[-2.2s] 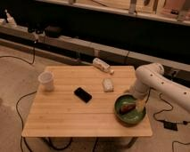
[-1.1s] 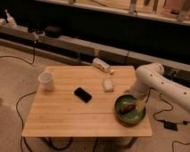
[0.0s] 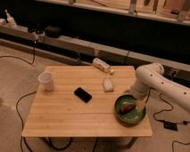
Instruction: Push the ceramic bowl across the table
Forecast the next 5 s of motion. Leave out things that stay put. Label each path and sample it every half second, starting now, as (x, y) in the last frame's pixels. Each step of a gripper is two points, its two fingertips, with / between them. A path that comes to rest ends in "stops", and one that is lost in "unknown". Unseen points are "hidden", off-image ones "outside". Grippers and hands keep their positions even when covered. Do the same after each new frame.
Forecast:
green ceramic bowl: (130, 110) (130, 110) (130, 110) (130, 110) (126, 109) (112, 102) (98, 96) (88, 97) (83, 98) (81, 98) (81, 99)
black smartphone: (83, 95) (83, 95) (83, 95) (83, 95) (83, 95) (82, 95) (78, 94) (71, 93) (69, 92) stops
brown snack bar: (127, 109) (127, 109) (127, 109) (127, 109) (124, 108) (113, 103) (101, 98) (90, 99) (84, 100) (82, 101) (82, 102)
robot's right gripper: (138, 112)/(126, 95) (131, 103)/(125, 95) (127, 103)/(126, 102) (121, 105)/(121, 104) (115, 107)/(114, 106) (104, 102)/(103, 101) (91, 101)/(90, 101) (81, 102)/(80, 102) (77, 103)/(76, 102) (73, 105)/(72, 105) (80, 95)/(79, 95)

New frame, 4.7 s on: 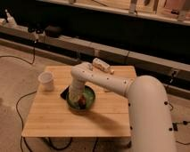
green ceramic bowl: (81, 98) (81, 99) (81, 99) (81, 99) (81, 99) (81, 99) (80, 98) (78, 96) (78, 96) (77, 95) (76, 94)
black smartphone: (68, 92) (68, 92) (68, 92) (68, 92) (68, 92) (68, 92) (68, 92) (66, 91) (65, 90) (65, 90) (64, 89)
brown snack bar: (82, 102) (81, 102) (81, 101) (81, 101) (81, 101) (81, 101) (81, 101) (79, 99) (78, 98) (78, 98) (77, 97)
robot's right gripper: (75, 102)/(74, 101) (80, 95)/(79, 95) (80, 95)/(79, 95) (83, 96)/(76, 94) (81, 95)/(74, 92) (77, 93)/(76, 93) (74, 92)/(73, 91) (73, 90)/(72, 90) (72, 88)/(71, 88) (72, 90)/(71, 90) (74, 91)/(73, 91)

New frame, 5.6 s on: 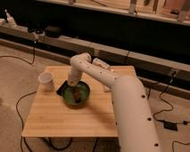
green ceramic bowl: (76, 93) (75, 93) (75, 92) (75, 91) (75, 91) (74, 90) (73, 90) (73, 88) (75, 84) (80, 80) (83, 77)
black smartphone: (64, 88) (63, 88) (63, 87) (62, 87) (62, 87) (62, 87) (61, 86) (60, 85) stops
brown snack bar: (77, 95) (76, 95) (76, 94) (76, 93) (76, 93) (75, 93) (75, 92) (74, 89) (76, 86) (79, 82) (82, 79)
robot's right gripper: (72, 86)/(71, 85) (71, 82)/(70, 82) (73, 83)/(72, 83) (75, 88)/(74, 87) (72, 87)/(71, 87) (70, 87)/(69, 87) (70, 86)/(69, 85) (73, 81)/(73, 81) (81, 80)/(80, 80) (88, 80)/(87, 80) (94, 82)/(94, 81)

